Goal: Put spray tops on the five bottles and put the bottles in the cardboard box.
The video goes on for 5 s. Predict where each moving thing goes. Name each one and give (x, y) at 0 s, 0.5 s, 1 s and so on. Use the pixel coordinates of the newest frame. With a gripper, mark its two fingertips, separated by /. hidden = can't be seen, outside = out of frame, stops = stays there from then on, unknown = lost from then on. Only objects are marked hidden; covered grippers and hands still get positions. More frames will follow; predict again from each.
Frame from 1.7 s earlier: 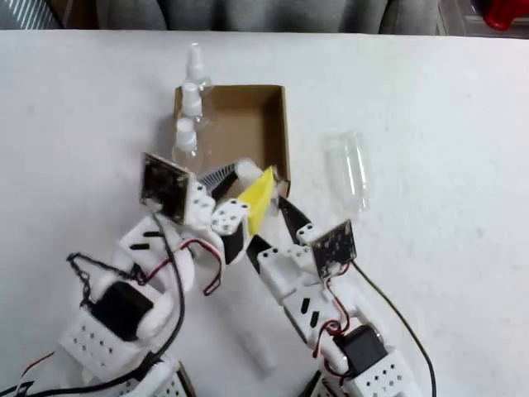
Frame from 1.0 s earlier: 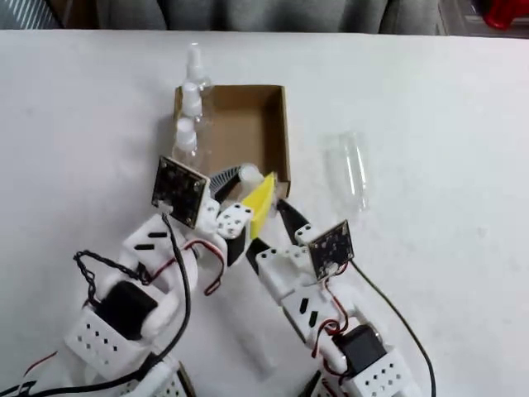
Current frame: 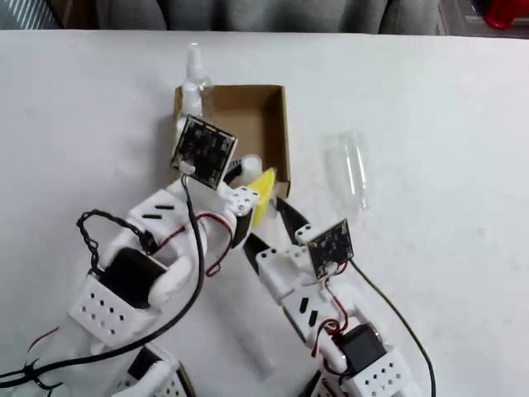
clear spray bottle: (260, 190) (261, 191) (262, 192) (262, 193) (264, 194) (278, 190) (278, 169) (253, 139) (241, 163) (250, 179) (277, 151)
left gripper: (250, 160)/(274, 169) (251, 168)/(283, 181) (252, 176)/(291, 194) (244, 184)/(290, 205) (229, 196)/(275, 217) (215, 217)/(236, 230) (230, 231)/(234, 237) (262, 243)/(268, 248) (246, 222)/(253, 228) (242, 214)/(249, 220) (175, 220)/(183, 223)
right gripper: (239, 226)/(276, 197) (239, 221)/(277, 197) (240, 216)/(279, 196) (239, 213)/(279, 196) (241, 211)/(282, 194) (255, 201)/(295, 185) (255, 177)/(296, 163) (229, 146)/(273, 135) (218, 177)/(259, 160) (226, 180)/(269, 169) (257, 145)/(298, 138)

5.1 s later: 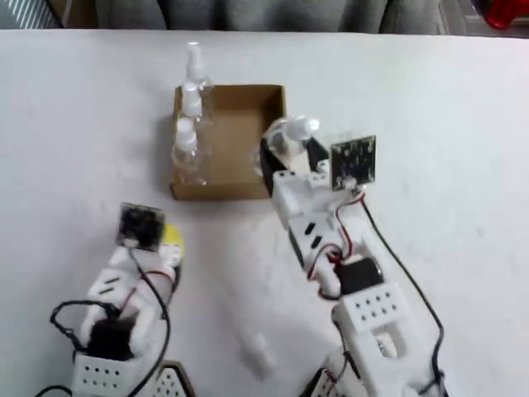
clear spray bottle: (283, 146) (279, 117) (278, 97) (283, 84) (286, 76) (289, 85) (293, 93) (305, 112) (309, 133) (310, 144) (311, 153)
left gripper: (162, 222)/(169, 224) (145, 223)/(152, 227) (145, 223)/(152, 227) (145, 223)/(152, 227) (145, 223)/(152, 227) (132, 218)/(139, 221) (110, 209)/(117, 211) (98, 202)/(105, 201) (85, 184)/(92, 183) (92, 131)/(99, 132) (102, 91)/(109, 93)
right gripper: (263, 138)/(304, 132) (262, 114)/(299, 108) (261, 96)/(297, 92) (266, 79)/(302, 77) (268, 71)/(305, 71) (272, 81)/(308, 80) (275, 92)/(312, 89) (285, 108)/(326, 108) (289, 127)/(331, 126) (289, 141)/(330, 140) (289, 152)/(330, 152)

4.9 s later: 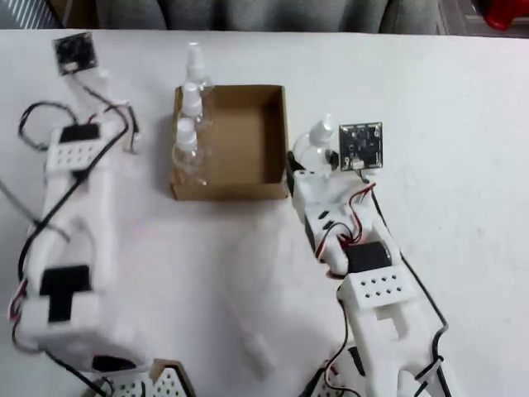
clear spray bottle: (311, 153) (311, 154) (311, 154) (311, 155) (311, 155) (311, 154) (309, 147) (302, 130) (294, 114) (290, 103) (289, 97)
cardboard box: (231, 142) (231, 143) (231, 143) (232, 143) (238, 144) (246, 147) stops
clear spray bottle: (198, 84) (198, 85) (198, 85) (199, 86) (204, 87) (212, 90) stops
clear spray bottle: (194, 118) (195, 119) (195, 119) (197, 120) (201, 122) (209, 124) stops
clear spray bottle: (189, 154) (190, 155) (190, 156) (192, 157) (198, 160) (206, 163) (208, 164) stops
left gripper: (98, 89)/(105, 91) (118, 99)/(125, 101) (138, 108)/(145, 110) (155, 116)/(162, 119) (161, 118)/(168, 120) (169, 120)/(176, 122) (167, 125)/(175, 127) (162, 132)/(169, 134) (155, 135)/(163, 137) (145, 136)/(152, 138) (139, 143)/(146, 145)
right gripper: (289, 151)/(330, 151) (290, 152)/(330, 153) (290, 153)/(330, 154) (290, 154)/(330, 155) (290, 154)/(330, 155) (290, 154)/(330, 154) (289, 148)/(329, 145) (282, 129)/(323, 123) (272, 110)/(313, 108) (271, 98)/(309, 96) (271, 90)/(309, 89)

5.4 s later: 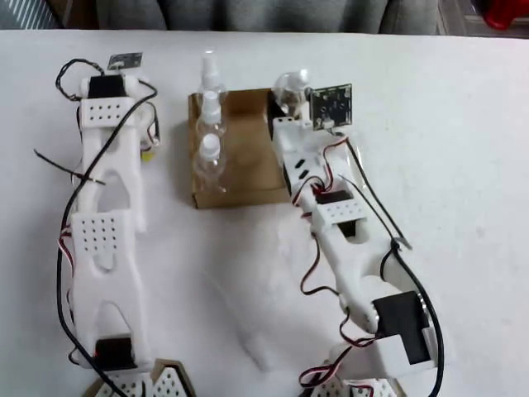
left gripper: (138, 157)/(145, 160) (136, 158)/(143, 160) (130, 166)/(137, 169) (130, 179)/(137, 181) (137, 199)/(145, 202) stops
right gripper: (269, 91)/(308, 88) (270, 92)/(306, 87) (270, 91)/(304, 88) (269, 91)/(304, 88) (269, 89)/(303, 86) (267, 91)/(302, 87) (267, 91)/(302, 87) (267, 91)/(302, 87) (266, 94)/(300, 87) (266, 98)/(301, 90) (265, 103)/(305, 93)

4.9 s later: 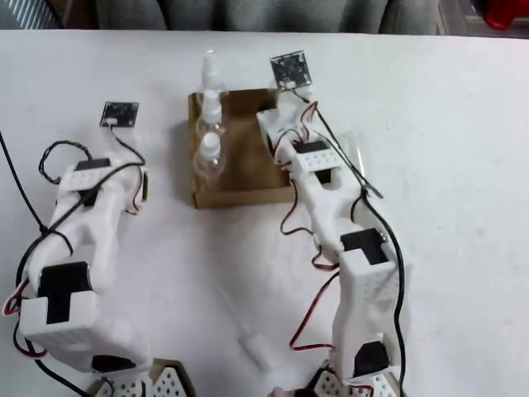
clear spray bottle: (283, 96) (284, 97) (285, 97) (286, 96) (286, 97) (285, 97) (285, 97) (288, 88) (285, 80) (282, 82) (284, 92)
right gripper: (265, 102)/(303, 92) (264, 108)/(314, 100) (264, 109)/(317, 100) (264, 108)/(317, 98) (265, 109)/(317, 100) (265, 109)/(318, 103) (265, 108)/(318, 105) (265, 103)/(318, 98) (265, 108)/(315, 95) (266, 114)/(314, 99) (270, 120)/(317, 105)

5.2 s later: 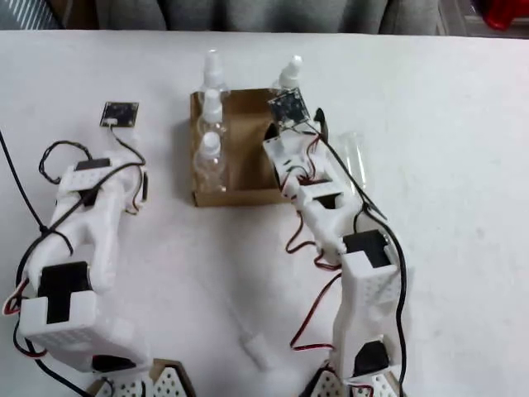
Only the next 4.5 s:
right gripper: (272, 123)/(319, 108) (273, 125)/(320, 110) (274, 123)/(322, 109) (277, 120)/(327, 105) (292, 144)/(346, 128) (317, 179)/(376, 164) (361, 218)/(419, 214) (373, 222)/(404, 216) (382, 203)/(399, 200) (384, 177)/(399, 174)

